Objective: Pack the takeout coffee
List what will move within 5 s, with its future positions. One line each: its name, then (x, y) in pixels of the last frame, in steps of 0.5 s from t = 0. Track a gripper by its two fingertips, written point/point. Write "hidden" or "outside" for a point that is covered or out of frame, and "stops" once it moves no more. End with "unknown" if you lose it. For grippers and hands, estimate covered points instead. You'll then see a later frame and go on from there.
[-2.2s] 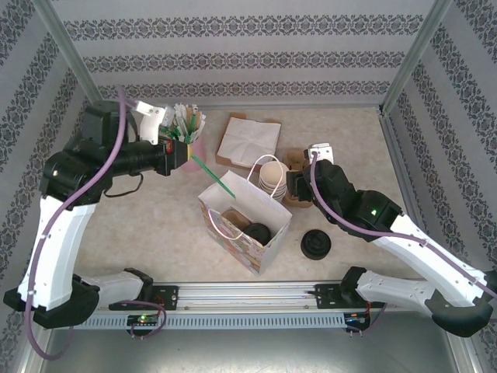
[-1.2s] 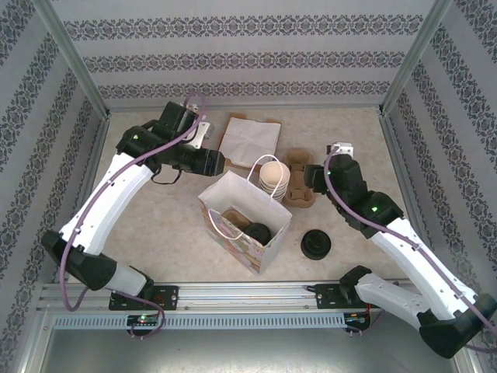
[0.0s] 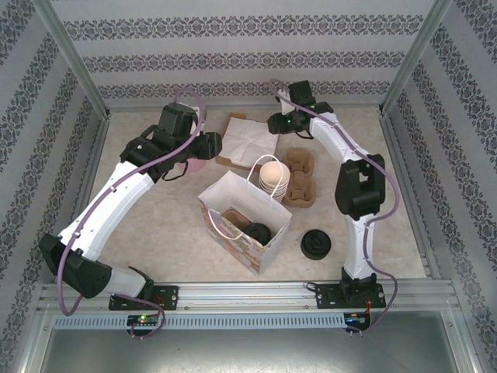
white paper napkin: (248, 142) (248, 142) (248, 142) (249, 140) (253, 127) (254, 106) (248, 101) (246, 102) (245, 99) (244, 95) (244, 94)
robot's left gripper: (202, 141)/(218, 142) (204, 143)/(220, 143) (204, 144)/(220, 143) (204, 144)/(220, 143) (203, 143)/(219, 142) (202, 142)/(218, 142) (200, 139)/(218, 141) (202, 123)/(232, 132) (215, 120)/(242, 124) (225, 118)/(250, 119) (239, 114)/(248, 113)
robot's right gripper: (272, 127)/(283, 125) (260, 125)/(270, 123) (255, 137)/(263, 134) (259, 134)/(260, 134) (264, 103)/(265, 102) (264, 89)/(265, 89) (261, 87)/(261, 87) (259, 82)/(259, 82) (255, 81)/(255, 81) (253, 76)/(253, 76) (248, 77)/(249, 77)

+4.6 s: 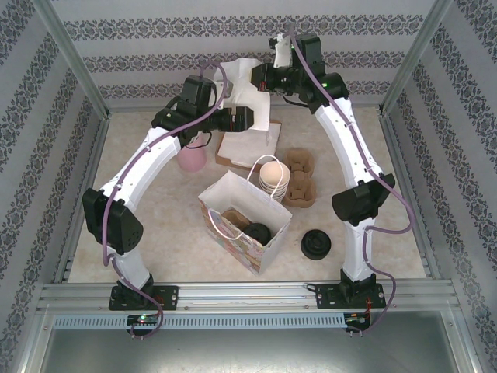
white paper napkin: (244, 95) (244, 94) (251, 115) (253, 116) (253, 117) (253, 119) (244, 109) (245, 130) (238, 163) (228, 188) (233, 191)
robot's left gripper: (228, 117)/(250, 118) (242, 113)/(247, 112) (245, 103)/(245, 103) (245, 97)/(245, 97) (252, 96)/(252, 96) (258, 110)/(258, 111) (248, 124)/(249, 124) (207, 139)/(224, 150) (183, 152)/(209, 157) (169, 154)/(193, 157) (177, 155)/(200, 157)
robot's right gripper: (251, 76)/(251, 77) (248, 76)/(248, 76) (249, 74)/(264, 78) (269, 100)/(289, 111) (272, 99)/(280, 119) (263, 103)/(266, 118) (259, 116)/(259, 118) (260, 142)/(261, 142) (252, 179)/(252, 178) (241, 202)/(241, 202) (253, 200)/(254, 200)

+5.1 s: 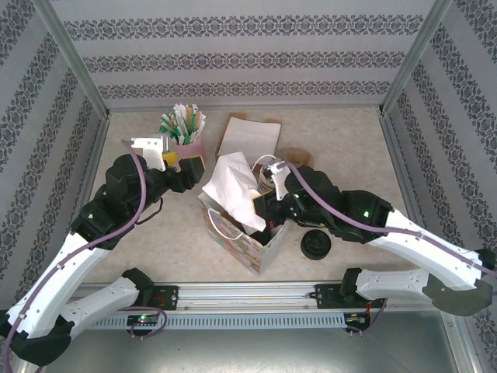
white paper napkin: (235, 190) (234, 192) (232, 198) (241, 208) (244, 212) (246, 215) stops
robot's left gripper: (178, 155)/(201, 158) (182, 157)/(205, 160) (185, 162)/(206, 165) (185, 163)/(205, 166) (185, 164)/(204, 167) (186, 165)/(203, 167) (186, 166)/(203, 168) (186, 168)/(203, 170) (171, 166)/(197, 169) (132, 157)/(169, 155) (110, 175)/(141, 163)
robot's right gripper: (253, 202)/(254, 202) (251, 207)/(251, 207) (245, 211)/(246, 211) (238, 207)/(253, 197) (232, 190)/(250, 180) (226, 196)/(234, 191) (233, 202)/(233, 201) (226, 205)/(235, 200) (237, 185)/(257, 173) (276, 158)/(311, 145) (338, 148)/(369, 155)

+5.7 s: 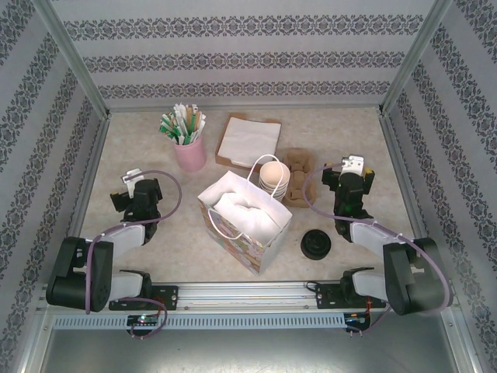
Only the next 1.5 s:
robot's left gripper: (118, 192)/(146, 182) (128, 188)/(155, 180) (139, 176)/(165, 172) (142, 174)/(168, 172)

